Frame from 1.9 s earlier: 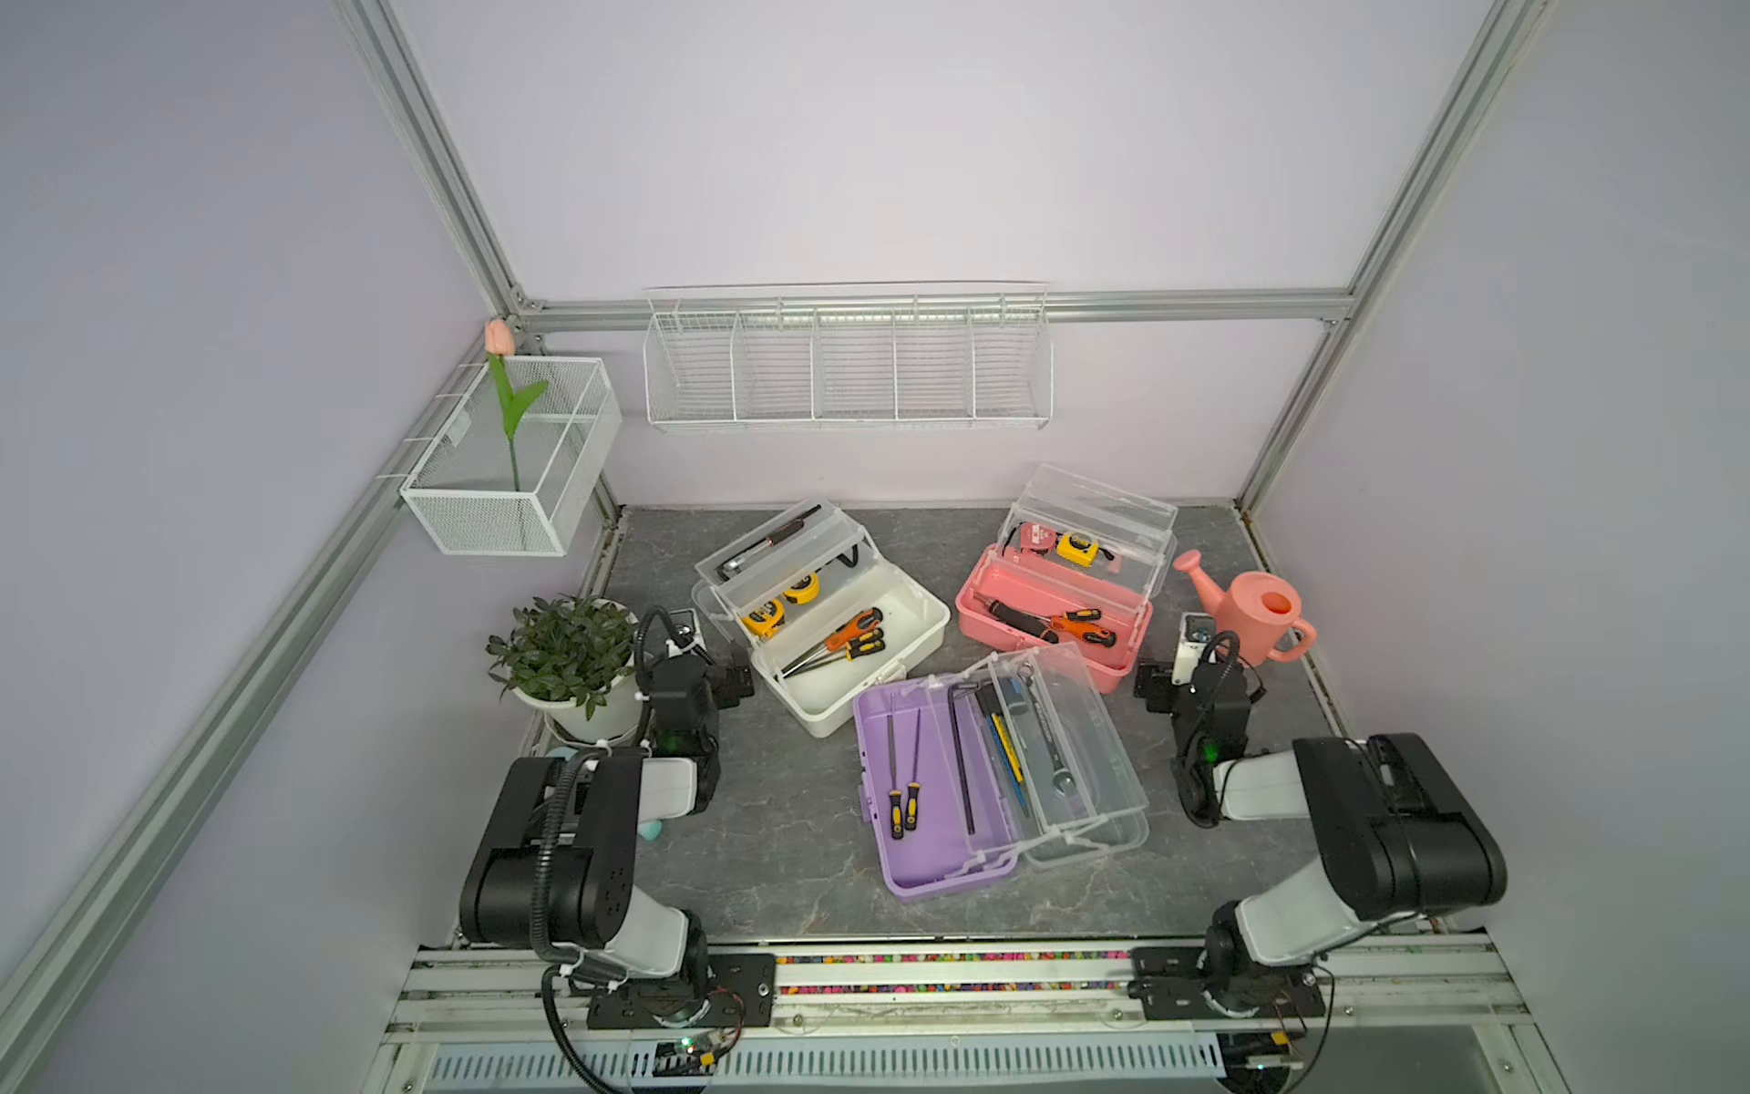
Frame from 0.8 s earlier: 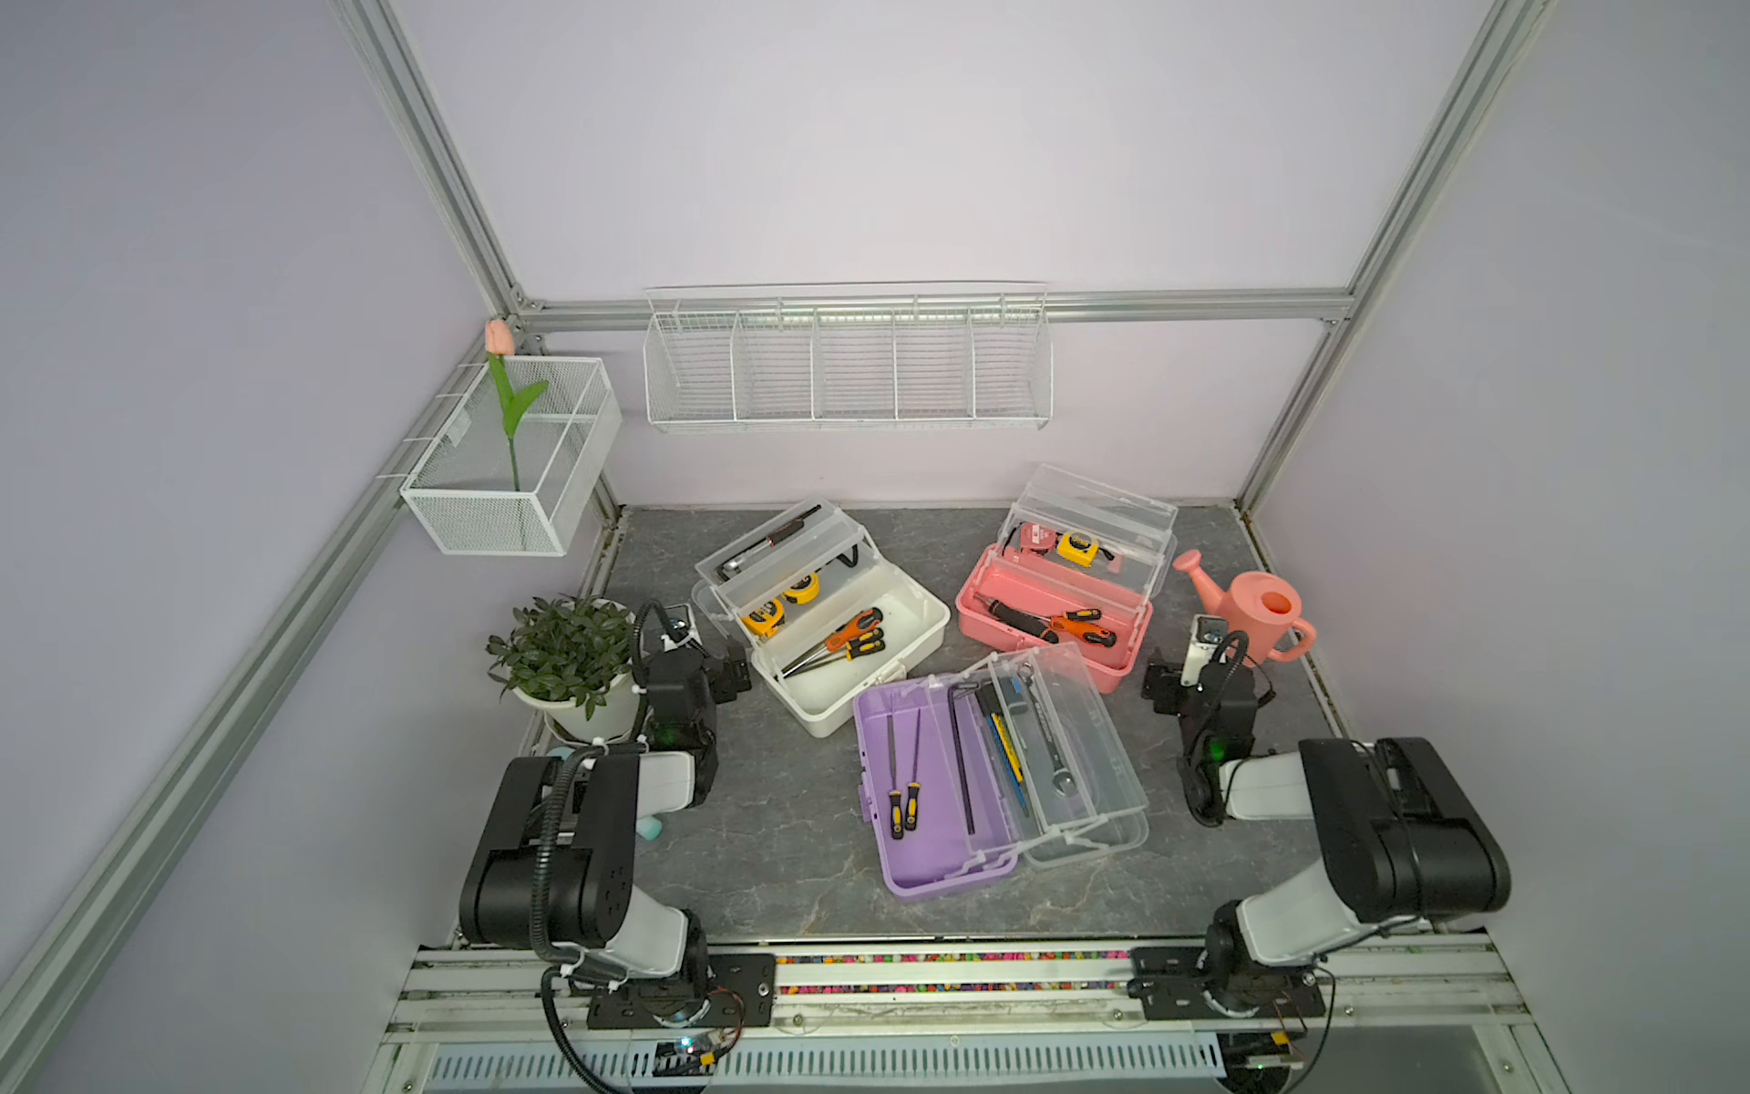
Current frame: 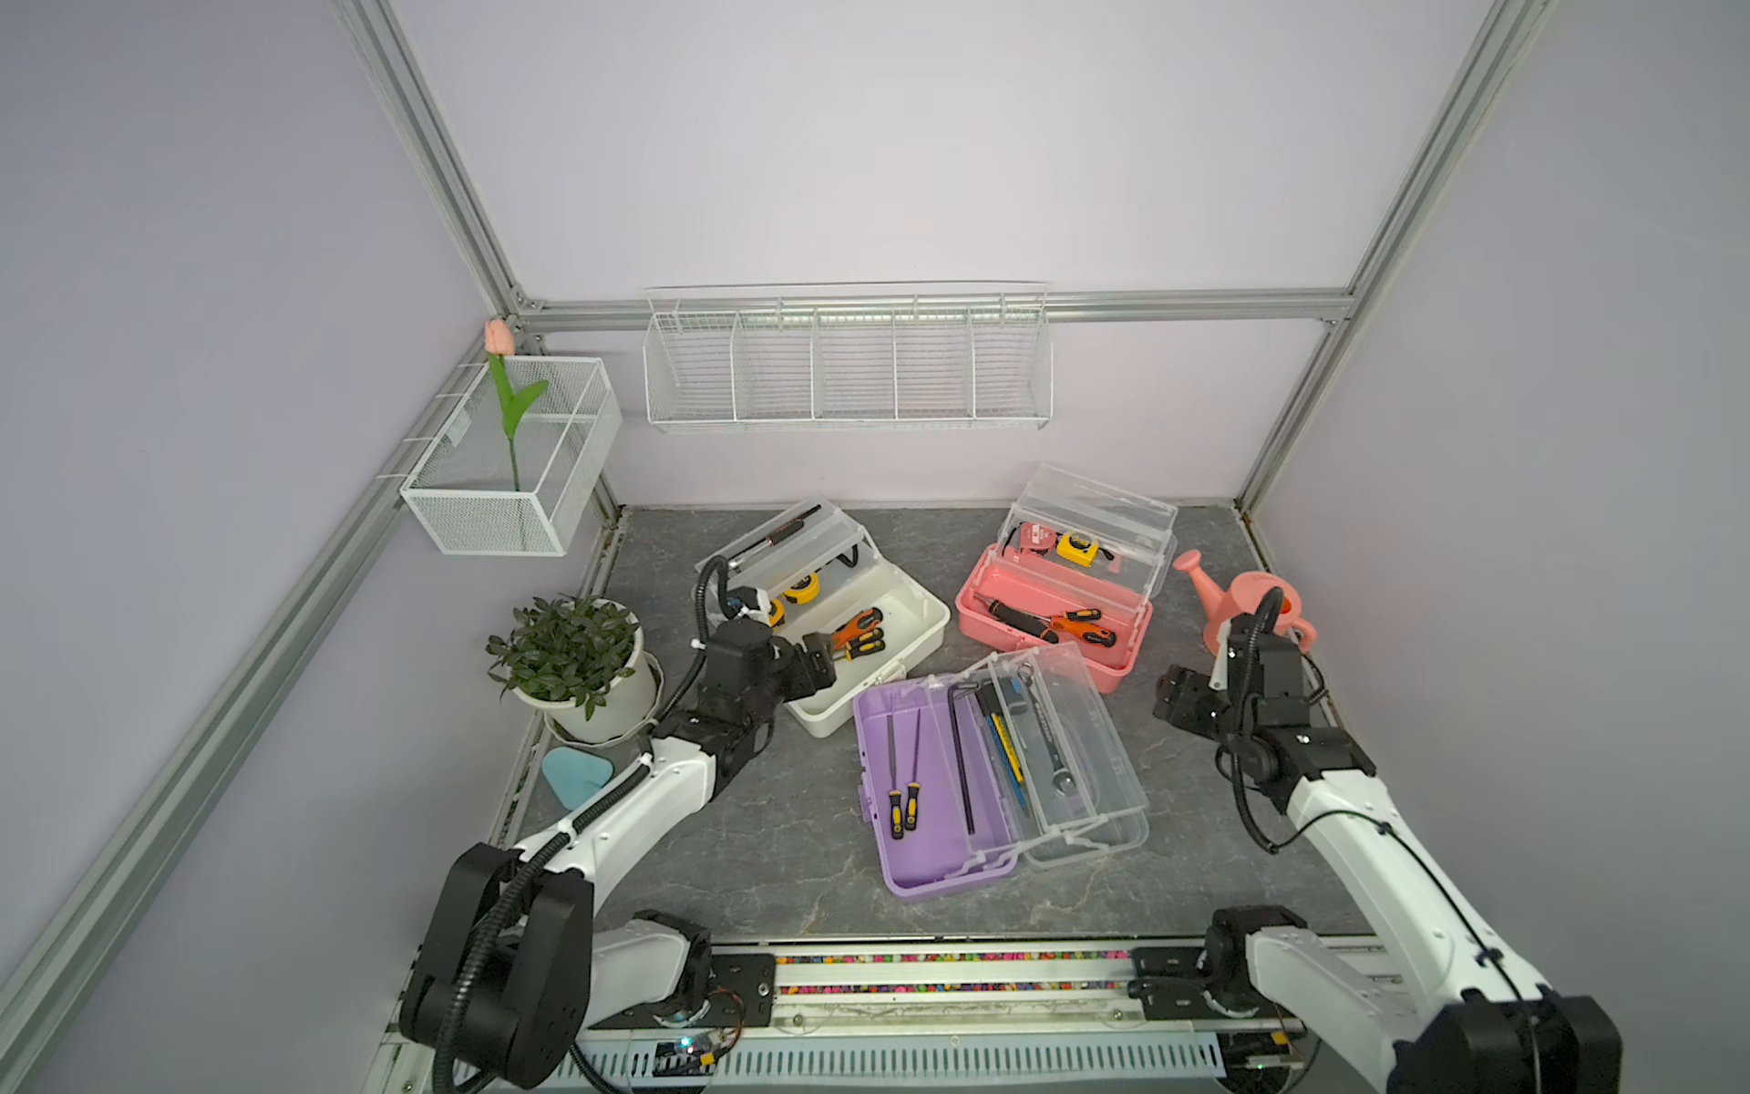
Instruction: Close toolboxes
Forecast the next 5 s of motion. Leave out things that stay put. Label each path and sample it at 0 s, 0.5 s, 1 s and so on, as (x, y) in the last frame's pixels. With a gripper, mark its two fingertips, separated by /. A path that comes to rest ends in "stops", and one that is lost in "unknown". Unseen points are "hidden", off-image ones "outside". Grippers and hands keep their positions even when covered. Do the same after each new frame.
purple toolbox with clear lid: (995, 769) (993, 773) (989, 779) (985, 782) (993, 772) (1010, 752) (1028, 731) (1013, 719) (981, 713) stops
robot's left gripper: (774, 657)/(830, 642) (811, 730)/(861, 712) (824, 756)/(872, 735) (828, 759)/(876, 738) (836, 760)/(884, 740) (873, 739)/(920, 723) (909, 733)/(955, 718) (907, 734)/(952, 718) (895, 723)/(942, 708) (873, 717)/(923, 703) (882, 743)/(931, 728)
robot's right gripper: (1160, 687)/(1214, 706) (1127, 782)/(1161, 795) (1117, 807)/(1141, 816) (1116, 834)/(1131, 839) (1126, 819)/(1132, 820) (1148, 776)/(1155, 777) (1164, 748)/(1169, 747) (1137, 714)/(1142, 711) (1075, 705)/(1081, 701) (1036, 708)/(1041, 704) (1023, 705)/(1028, 700)

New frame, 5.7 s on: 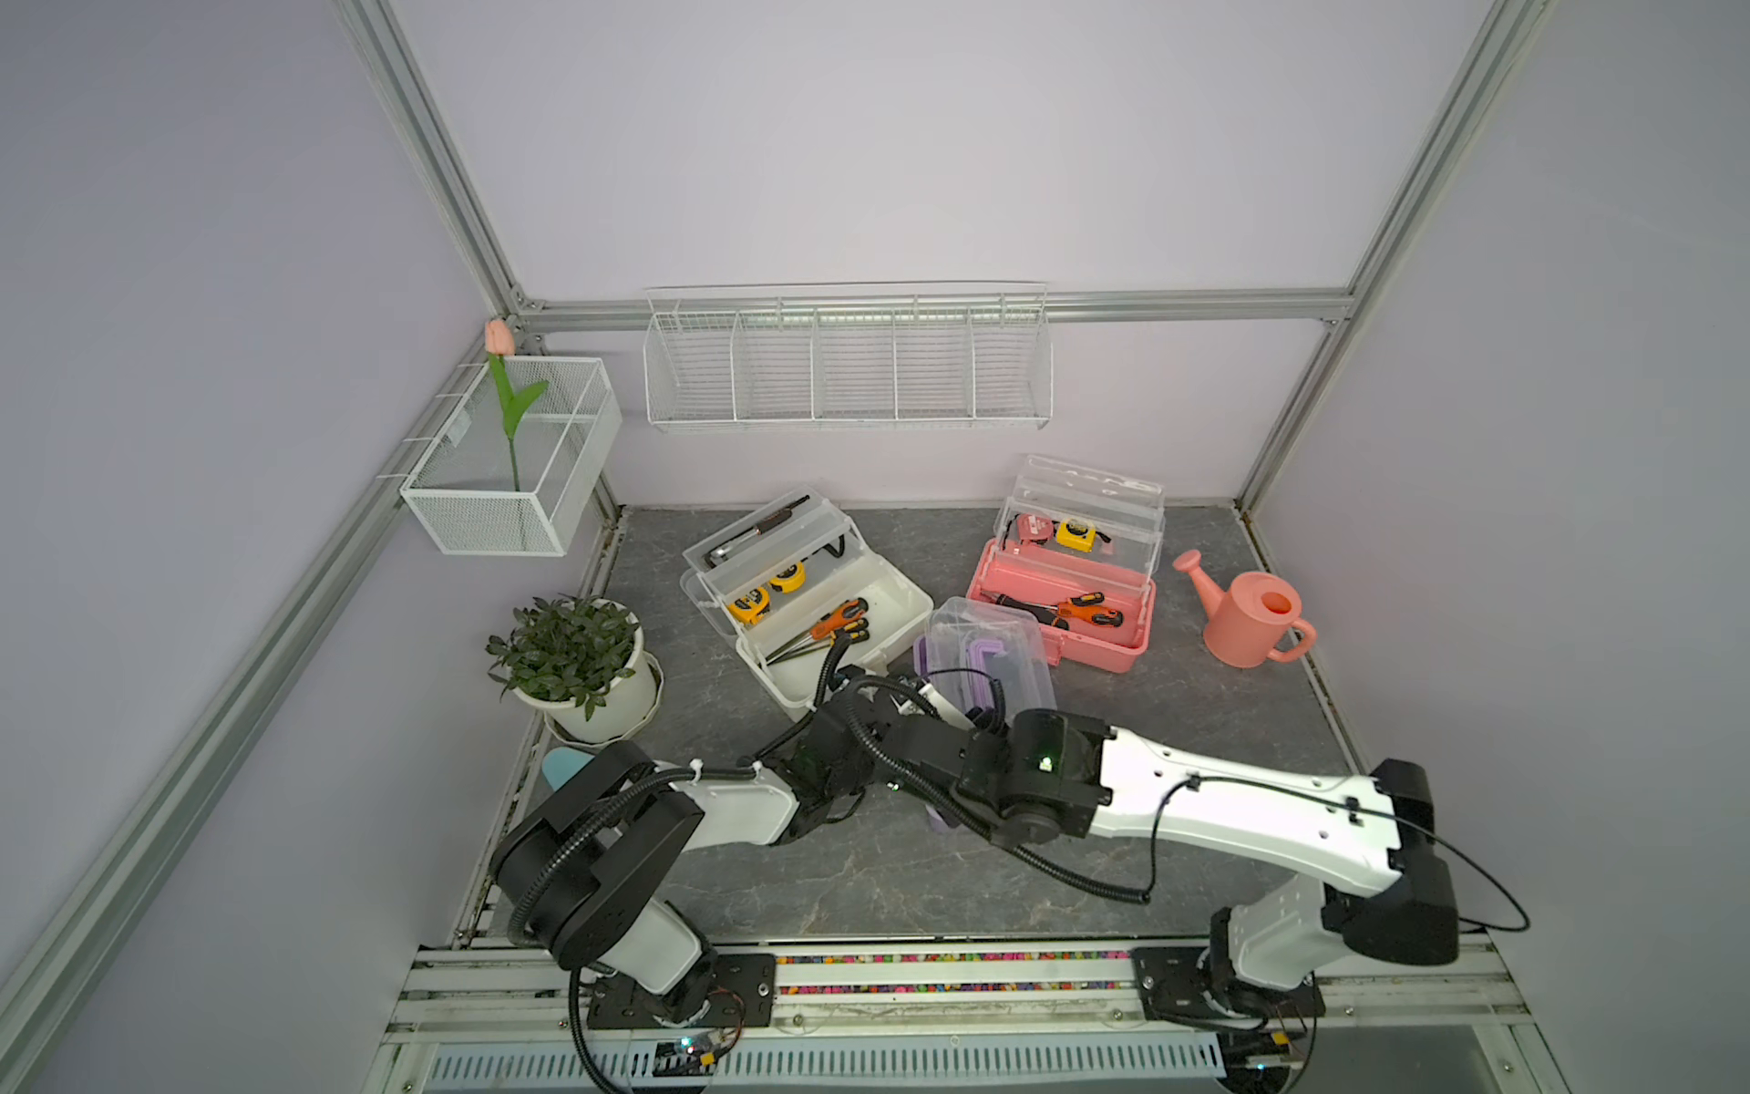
robot's left gripper: (892, 745)/(939, 731) (876, 740)/(929, 728) (858, 717)/(905, 699) (879, 731)/(918, 709) (907, 734)/(935, 718) (941, 752)/(963, 743) (880, 634)/(924, 624) (903, 620)/(943, 611) (900, 654)/(937, 644) (892, 702)/(928, 688) (876, 657)/(921, 645)
robot's right gripper: (936, 752)/(966, 726) (997, 703)/(1033, 687) (1005, 701)/(1042, 690) (1008, 705)/(1050, 701) (1012, 678)/(1041, 676) (976, 641)/(1005, 634) (1029, 660)/(1076, 654) (1049, 732)/(1098, 739) (1044, 692)/(1088, 706) (1018, 624)/(1060, 632) (1022, 619)/(1069, 615)

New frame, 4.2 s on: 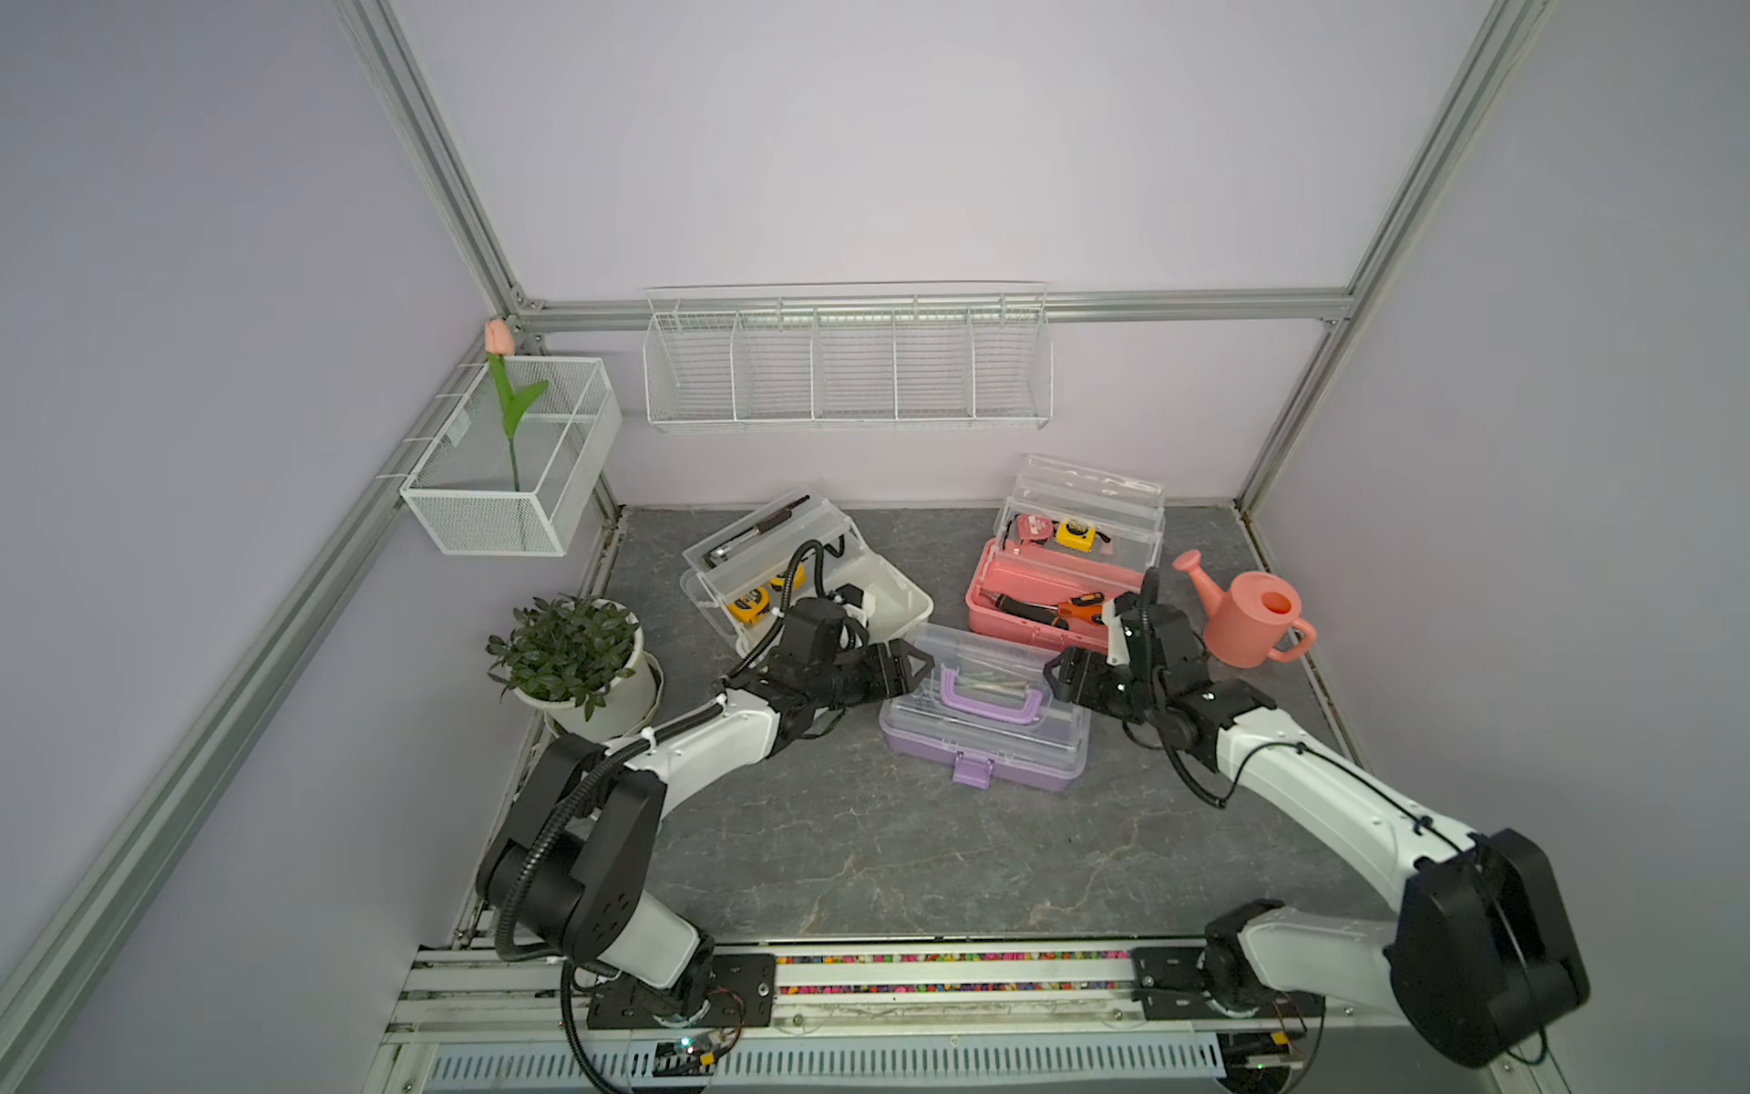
robot's left gripper: (897, 676)/(934, 665) (892, 708)/(931, 693) (887, 610)/(933, 603) (945, 623)/(988, 624) (951, 630)/(991, 632) (915, 619)/(958, 617) (907, 619)/(950, 616) (906, 625)/(949, 622) (918, 636)/(961, 634) (950, 635)/(990, 638) (973, 656)/(997, 657)
robot's right gripper: (1043, 670)/(1088, 683) (1005, 610)/(1048, 613) (1029, 650)/(1078, 641) (1015, 785)/(1061, 765) (1017, 796)/(1061, 770) (978, 780)/(1023, 754) (984, 760)/(1014, 745) (1002, 767)/(1032, 754) (1010, 773)/(1040, 759) stops

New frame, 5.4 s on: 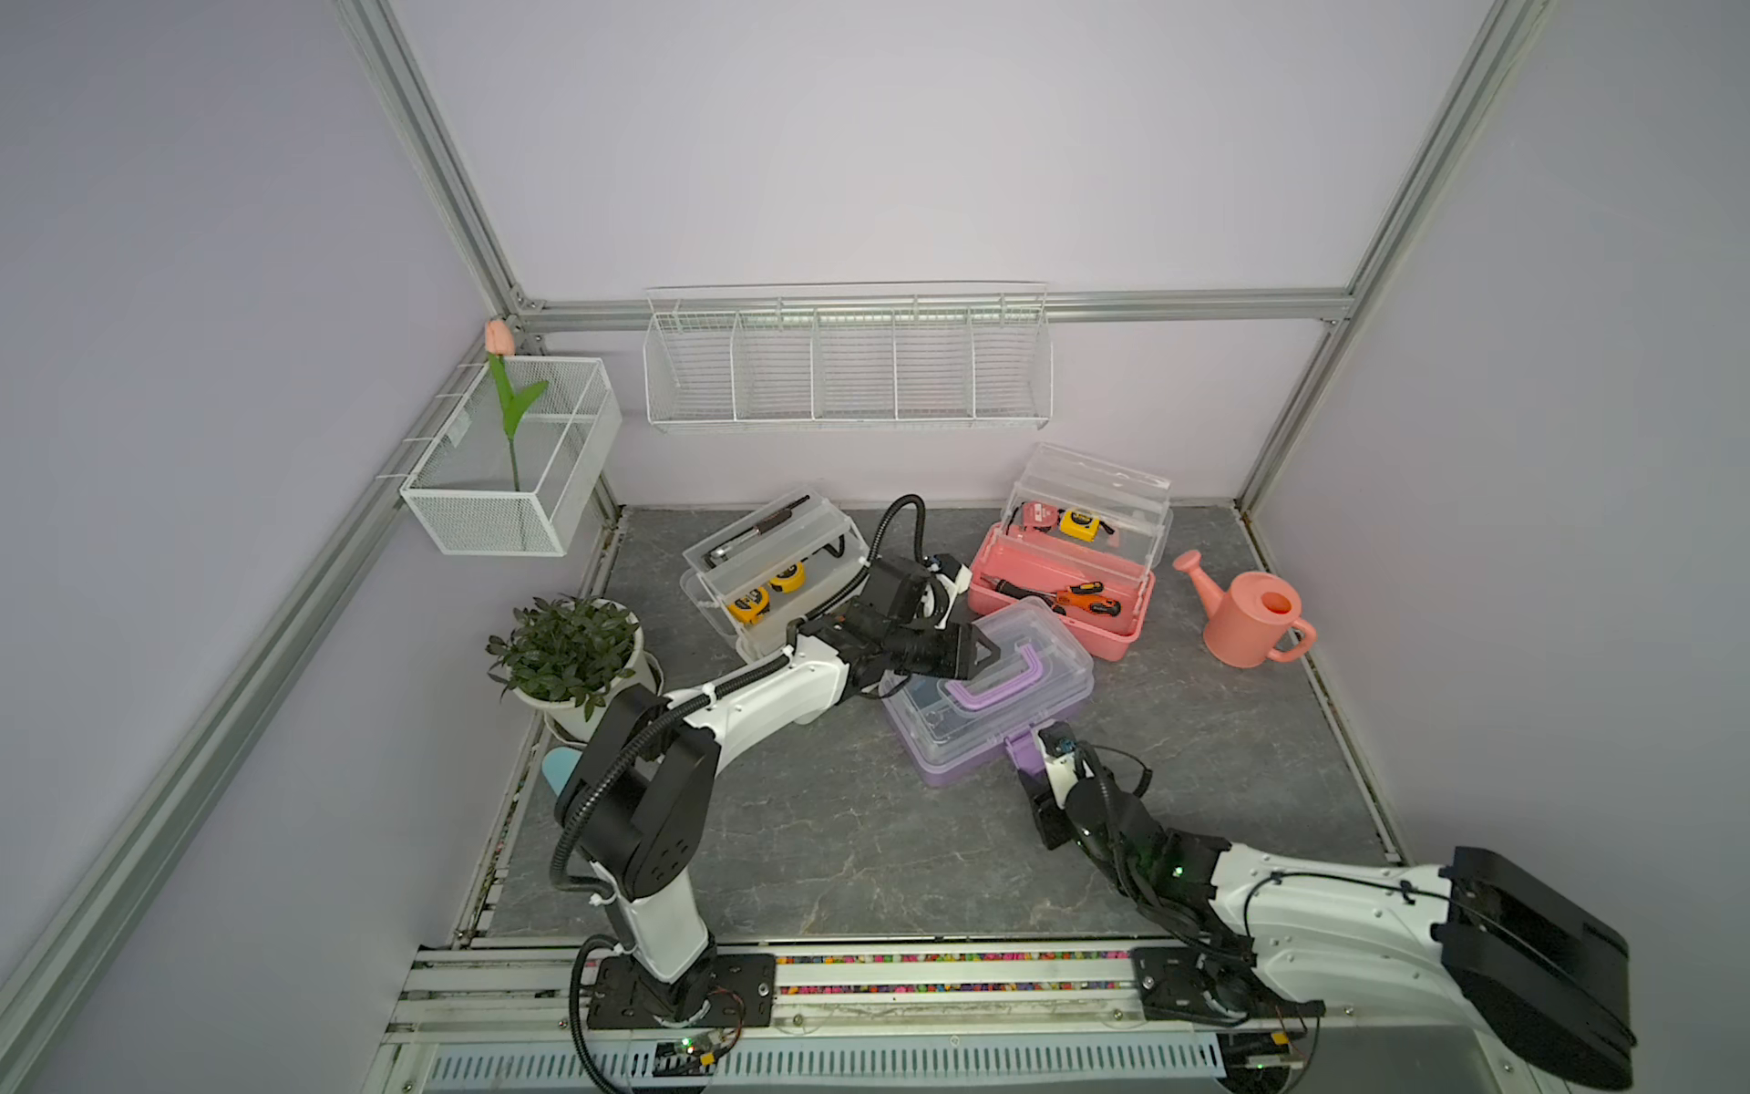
robot's left gripper: (975, 656)/(998, 658) (975, 653)/(997, 656) (975, 653)/(997, 656) (975, 653)/(997, 655) (975, 668)/(998, 670) (968, 665)/(999, 666) (926, 577)/(970, 577) (925, 606)/(968, 609) (930, 608)/(969, 611) (934, 612)/(969, 612) (941, 624)/(973, 623)
robot's right gripper: (1022, 770)/(1053, 755) (1012, 739)/(1046, 723) (996, 726)/(1029, 710) (978, 723)/(1018, 704) (980, 719)/(1029, 696) (988, 707)/(1042, 684) (1037, 720)/(1087, 711) (1023, 754)/(1060, 754) (1004, 736)/(1039, 736) stops

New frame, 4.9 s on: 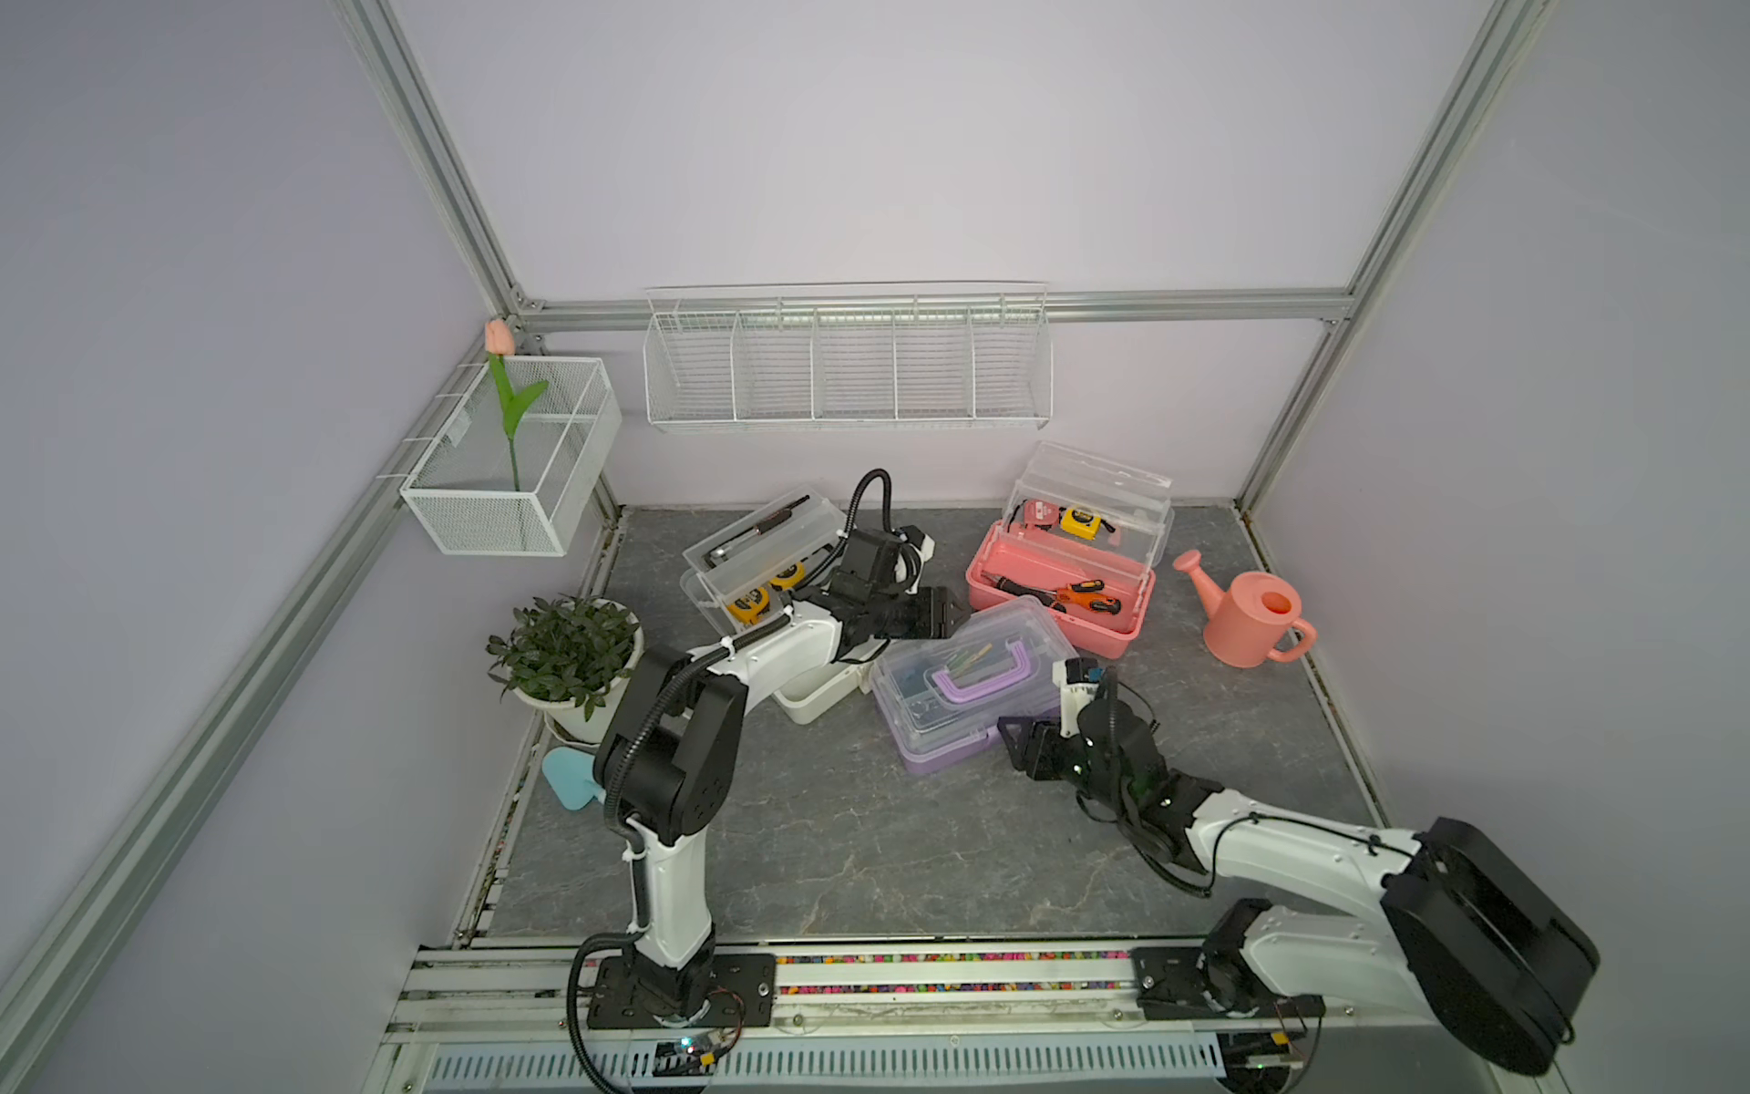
robot's left gripper: (938, 619)/(970, 618) (943, 635)/(975, 634) (938, 646)/(976, 643) (952, 627)/(991, 627) (957, 629)/(990, 629) (952, 625)/(984, 626) (945, 622)/(977, 623) (940, 621)/(971, 621) (937, 605)/(975, 605) (1012, 563)/(1050, 568) (1045, 585)/(1071, 590)
robot's right gripper: (1000, 722)/(1032, 723) (1005, 722)/(1036, 724) (1023, 709)/(1062, 698) (1021, 758)/(1056, 737) (1008, 744)/(1042, 718) (1005, 736)/(1032, 710) (1005, 725)/(1032, 702) (1005, 728)/(1023, 711) (1007, 721)/(1032, 702) (1054, 703)/(1091, 695) (1068, 703)/(1106, 700)

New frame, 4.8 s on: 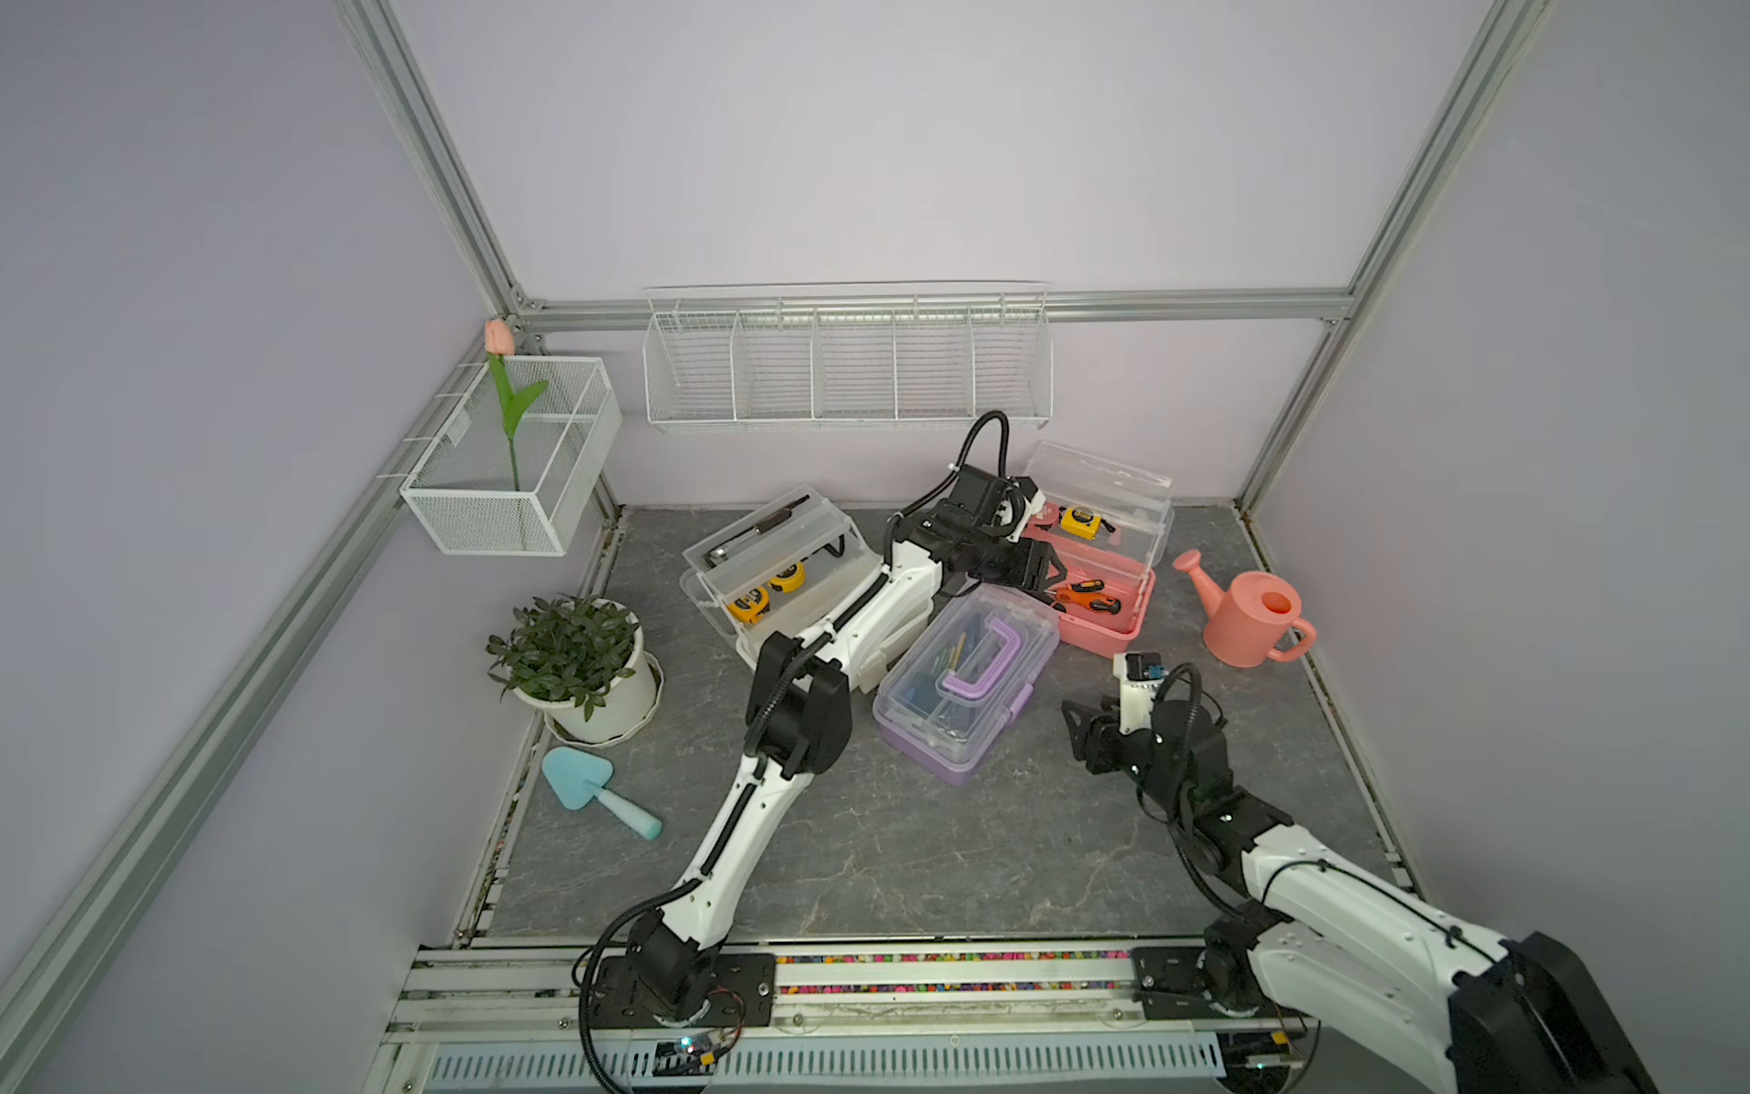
purple toolbox with clear lid: (965, 678) (965, 678) (965, 678) (965, 678) (936, 694) (918, 706) stops
robot's left gripper: (1038, 572)/(1071, 577) (1044, 605)/(1066, 614) (1009, 639)/(1035, 649) (946, 588)/(984, 594) (905, 603)/(945, 606) (886, 610)/(928, 611) (889, 633)/(929, 632) stops
robot's right gripper: (1065, 705)/(1102, 701) (1062, 702)/(1099, 698) (1054, 677)/(1093, 675) (1028, 594)/(1058, 596) (1000, 603)/(1023, 604) (998, 662)/(1028, 655) (983, 766)/(1016, 741) (935, 780)/(973, 743) (944, 761)/(983, 725) stops

